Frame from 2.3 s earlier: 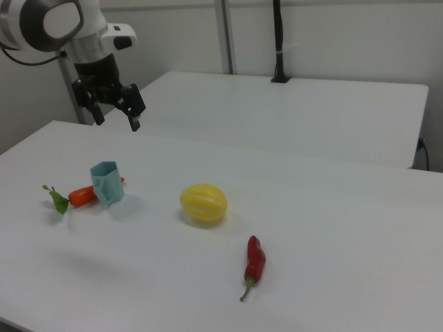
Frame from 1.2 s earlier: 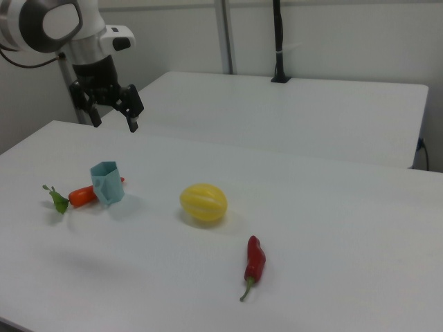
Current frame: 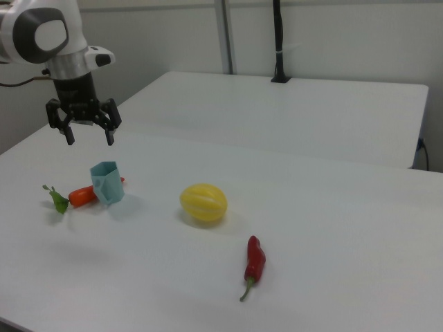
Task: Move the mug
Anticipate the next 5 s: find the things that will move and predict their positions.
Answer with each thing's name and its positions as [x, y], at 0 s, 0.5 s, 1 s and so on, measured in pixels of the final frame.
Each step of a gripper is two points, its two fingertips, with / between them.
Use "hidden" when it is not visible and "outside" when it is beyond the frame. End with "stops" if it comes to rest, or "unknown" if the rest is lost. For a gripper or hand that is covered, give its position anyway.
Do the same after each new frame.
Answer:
teal hexagonal mug: [107, 183] [107, 183] [107, 183] [107, 183] [107, 183] [107, 183] [108, 183] [109, 181] [111, 176] [113, 163] [114, 147]
gripper: [111, 144]/[75, 144] [109, 149]/[76, 148] [113, 166]/[83, 163] [115, 180]/[86, 177] [111, 190]/[86, 189] [110, 195]/[91, 194] [111, 196]/[96, 197] [108, 199]/[100, 199] [108, 199]/[101, 199] [109, 188]/[102, 189] [111, 165]/[103, 165]

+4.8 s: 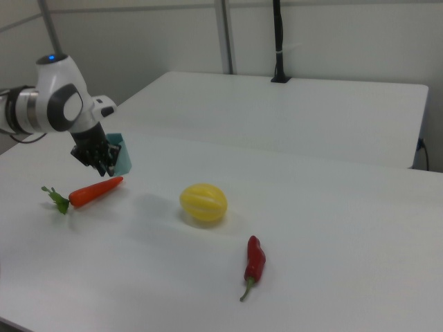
teal hexagonal mug: [115, 155] [114, 134] [115, 159] [121, 186] [127, 212] [132, 231] [133, 239] stops
gripper: [112, 175]/[105, 176] [106, 154]/[98, 154] [105, 173]/[97, 173] [115, 215]/[106, 215] [125, 239]/[116, 239] [129, 254]/[120, 254] [133, 257]/[111, 255] [139, 252]/[106, 246] [129, 199]/[97, 192] [105, 147]/[77, 139] [111, 137]/[84, 128]

